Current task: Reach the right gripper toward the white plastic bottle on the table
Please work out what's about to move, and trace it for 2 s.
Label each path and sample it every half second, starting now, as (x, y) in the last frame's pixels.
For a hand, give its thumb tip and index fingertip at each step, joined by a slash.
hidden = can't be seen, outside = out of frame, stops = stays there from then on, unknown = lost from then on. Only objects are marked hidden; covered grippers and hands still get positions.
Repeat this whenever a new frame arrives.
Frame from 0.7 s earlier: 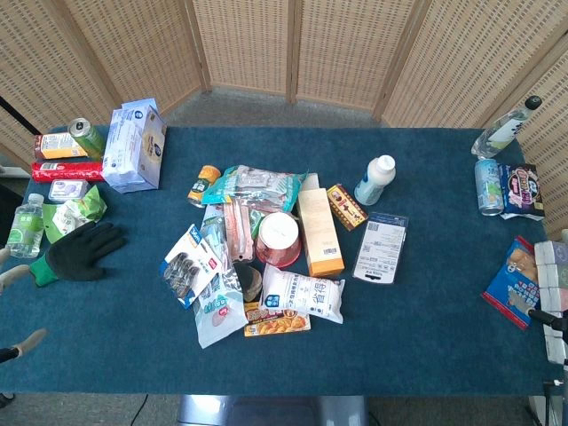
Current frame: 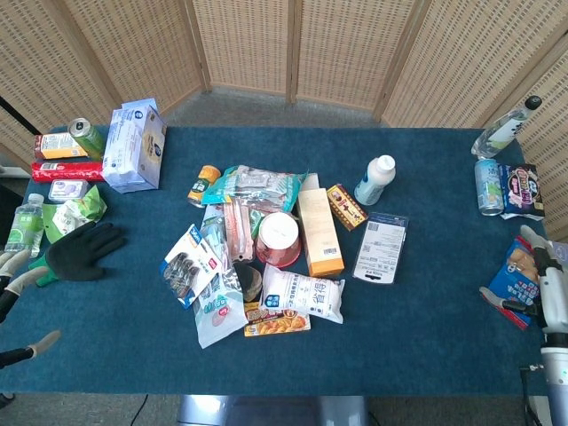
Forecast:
left robot hand: (59, 333)/(47, 270) (62, 325)/(52, 264) (65, 323)/(57, 263) (64, 319)/(55, 260) (62, 318)/(52, 258)
right robot hand: (481, 289)/(523, 228) (430, 244)/(458, 192) (408, 202)/(437, 156) (375, 188)/(401, 144) (364, 185)/(388, 146)

